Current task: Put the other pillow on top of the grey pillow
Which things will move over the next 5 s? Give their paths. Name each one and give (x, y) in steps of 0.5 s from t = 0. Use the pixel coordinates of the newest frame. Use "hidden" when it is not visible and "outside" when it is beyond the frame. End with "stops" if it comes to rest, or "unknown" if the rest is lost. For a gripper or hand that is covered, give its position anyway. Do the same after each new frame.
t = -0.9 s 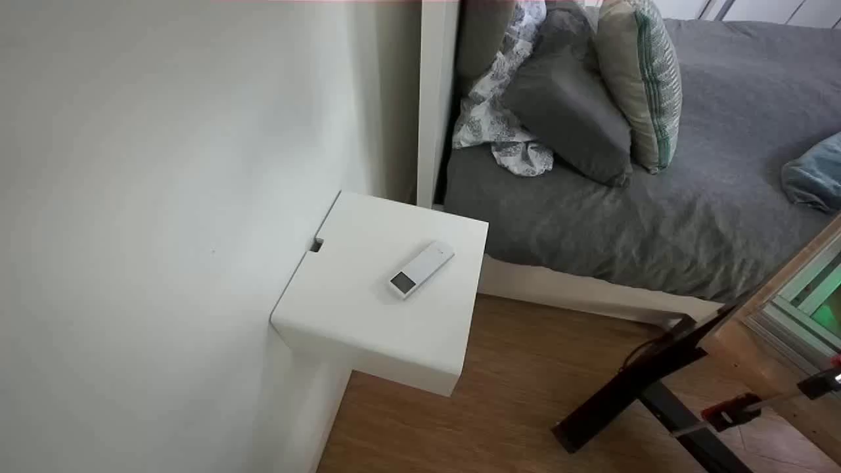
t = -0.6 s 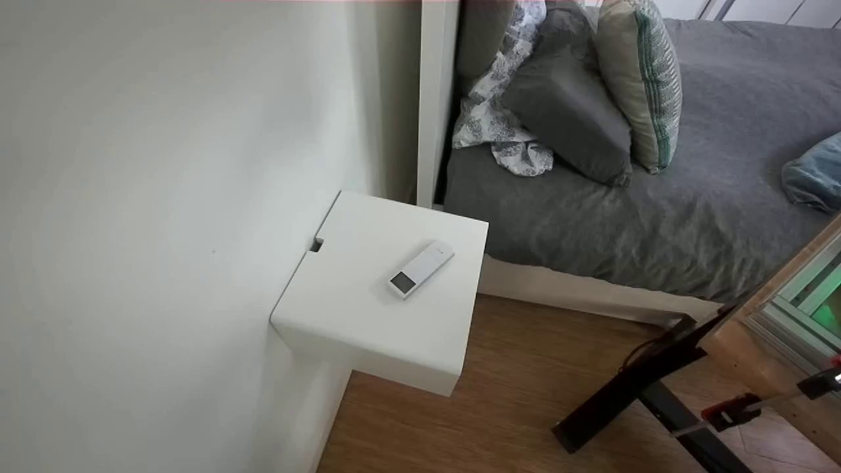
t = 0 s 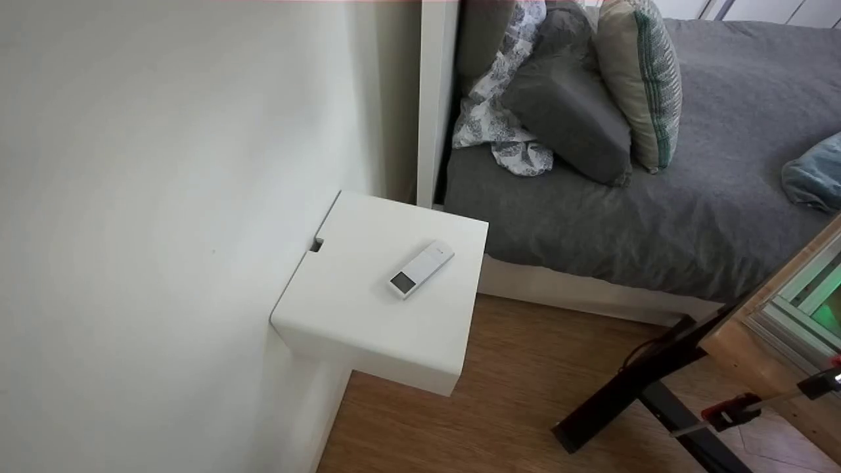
cream pillow with green stripes: (641, 79) (641, 79) (641, 79) (641, 79) (641, 79) (641, 79) (641, 79) (641, 79) (641, 79) (634, 64) (622, 39)

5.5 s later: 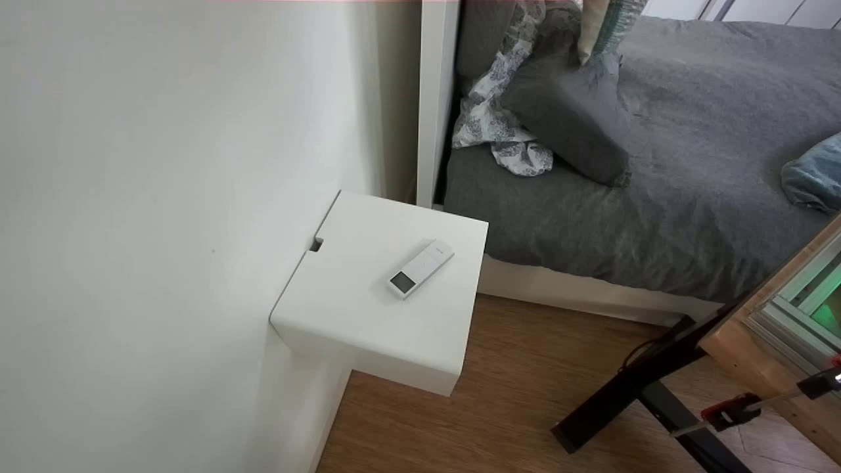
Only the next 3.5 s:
cream pillow with green stripes: (610, 13) (580, 14) (549, 16) (543, 20) stops

